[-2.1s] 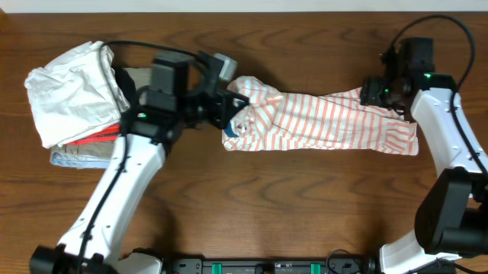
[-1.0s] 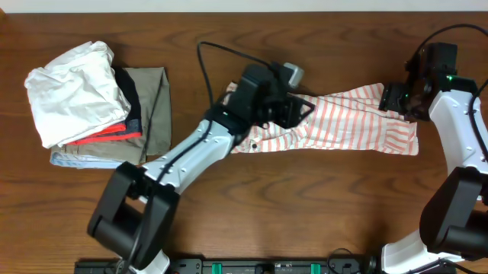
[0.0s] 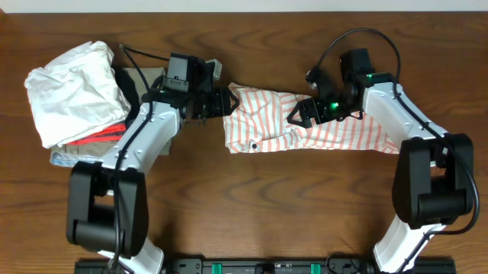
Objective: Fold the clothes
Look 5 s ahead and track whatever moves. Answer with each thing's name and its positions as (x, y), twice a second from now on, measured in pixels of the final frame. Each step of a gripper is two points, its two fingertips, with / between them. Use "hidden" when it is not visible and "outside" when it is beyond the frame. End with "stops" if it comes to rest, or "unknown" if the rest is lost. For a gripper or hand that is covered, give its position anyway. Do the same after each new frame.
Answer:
pink and white striped shirt: (318, 122) (318, 122) (317, 122) (324, 119) (329, 118) (329, 117) stops
robot's left gripper: (226, 104)/(239, 103) (225, 114)/(238, 112) (225, 114)/(239, 112) (225, 114)/(239, 112) (224, 117)/(238, 115) (217, 120)/(232, 118) stops
robot's right gripper: (289, 119)/(309, 113) (294, 120)/(305, 118) (289, 125)/(299, 123) (306, 118)/(306, 118) (325, 102)/(336, 100) (295, 76)/(296, 76) (274, 114)/(275, 113) (279, 117)/(284, 117) (293, 82)/(300, 79) (297, 109)/(302, 108) (324, 96)/(341, 97)

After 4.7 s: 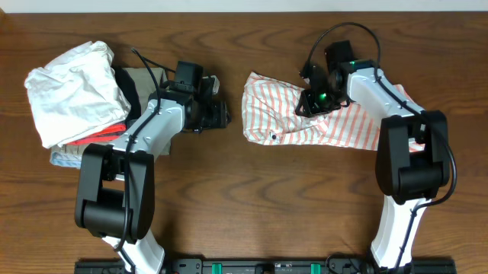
pink and white striped shirt: (333, 117) (333, 117) (333, 117) (333, 117) (333, 117) (332, 118) (354, 113) (325, 111) (286, 113) stops
robot's right gripper: (297, 113)/(303, 112) (385, 85)/(406, 92) (416, 127)/(444, 145) (404, 119)/(430, 134) (390, 109)/(411, 119) (400, 123)/(400, 123) (425, 94)/(425, 94) (333, 84)/(333, 84) (274, 99)/(276, 98) (250, 120)/(254, 117) (300, 50)/(303, 49)

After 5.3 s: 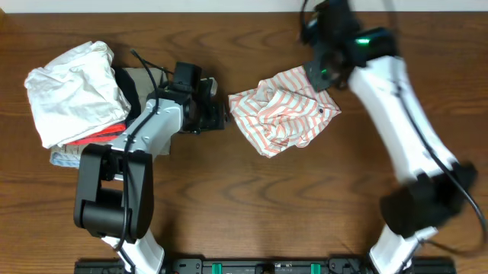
pink and white striped shirt: (284, 113) (279, 117) (277, 120) (277, 120) (277, 120) (276, 120) stops
robot's left gripper: (213, 122)/(228, 120) (188, 119)/(203, 114) (188, 119)/(203, 115) (193, 100)/(208, 97) (265, 73)/(276, 79) (281, 98)/(292, 103) (258, 100)/(268, 101) (270, 78)/(281, 83) (289, 135)/(302, 138) (288, 131)/(301, 135) (229, 78)/(249, 87)
robot's right gripper: (320, 77)/(320, 77) (276, 119)/(276, 119) (269, 132)/(269, 132) (307, 68)/(307, 68) (377, 81)/(377, 81) (380, 86)/(380, 86) (380, 88)/(380, 88) (398, 88)/(398, 88) (421, 93)/(421, 93) (421, 94)/(421, 94) (424, 96)/(424, 96)

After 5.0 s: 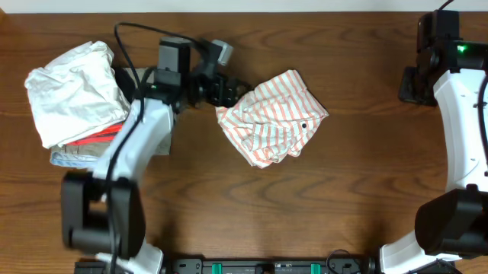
pink and white striped shirt: (272, 119) (273, 119) (278, 127) (284, 135) (284, 135) (284, 135) (284, 135) (289, 137) (295, 141) (265, 133) (225, 123)
robot's left gripper: (229, 78)/(249, 87) (224, 103)/(242, 104) (236, 148)/(250, 140) (242, 159)/(256, 152) (234, 115)/(252, 117) (234, 117)/(253, 119) (255, 124)/(273, 129) (271, 131)/(288, 137) (281, 138)/(285, 140) (282, 138)/(283, 138) (212, 112)/(213, 112)

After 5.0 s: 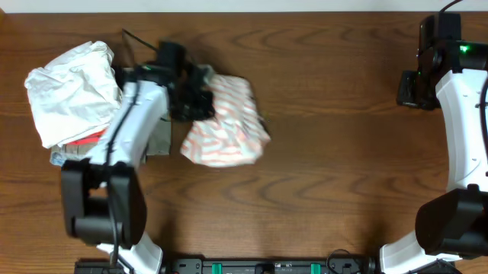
pink and white striped shirt: (225, 123) (165, 91) (128, 72) (107, 65) (89, 66) (74, 75) (70, 91) (69, 91) (76, 94) (84, 94) (82, 94)
robot's left gripper: (212, 112)/(213, 112) (152, 79)/(153, 79) (111, 64)/(112, 64) (87, 59)/(88, 58) (67, 58)/(68, 58) (45, 74)/(46, 74) outside/(32, 87) outside/(4, 26) (67, 70)/(78, 54) (85, 59)/(95, 48) (91, 32)/(113, 24)

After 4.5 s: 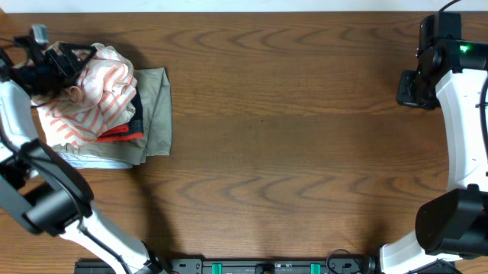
pink and white striped shirt: (84, 94) (82, 94) (81, 94) (78, 94) (74, 93) stops
robot's left gripper: (85, 59)/(95, 48) (91, 32)/(113, 24) (113, 79)/(129, 64) (95, 52)/(129, 46) (104, 66)/(144, 63) (101, 108)/(148, 110) (121, 165)/(165, 167) (123, 171)/(166, 172) stops
robot's right gripper: (418, 101)/(419, 101) (418, 101)/(419, 101) (418, 102)/(419, 102) (405, 81)/(420, 84) (387, 65)/(424, 70) (392, 109)/(440, 117) (380, 181)/(426, 189) (380, 184)/(426, 192) (380, 161)/(427, 165) (364, 151)/(406, 153) (364, 151)/(406, 153)

